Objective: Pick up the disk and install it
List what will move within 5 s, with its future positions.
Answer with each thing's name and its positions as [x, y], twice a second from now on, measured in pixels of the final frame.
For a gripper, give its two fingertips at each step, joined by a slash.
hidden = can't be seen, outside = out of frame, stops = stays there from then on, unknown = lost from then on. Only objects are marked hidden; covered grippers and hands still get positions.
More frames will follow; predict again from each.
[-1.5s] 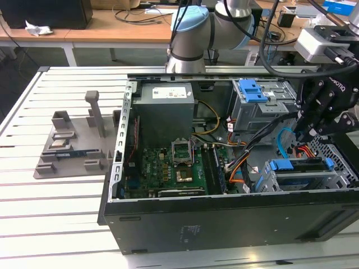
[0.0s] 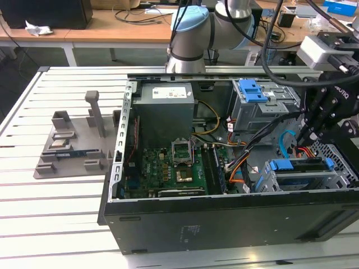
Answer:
gripper: [304, 139]/[306, 142] [305, 148]/[307, 151] [306, 151]/[308, 154] [308, 154]/[310, 157] [309, 155]/[311, 158] [308, 155]/[310, 158] [308, 154]/[310, 157] [308, 155]/[310, 158] stops

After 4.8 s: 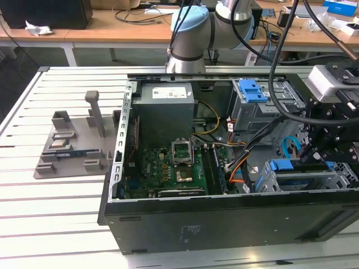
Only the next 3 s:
gripper: [307, 156]/[309, 159] [307, 157]/[308, 160] [306, 154]/[310, 160] [310, 152]/[312, 154] [313, 151]/[313, 151] [322, 138]/[323, 138] [327, 131]/[327, 132]

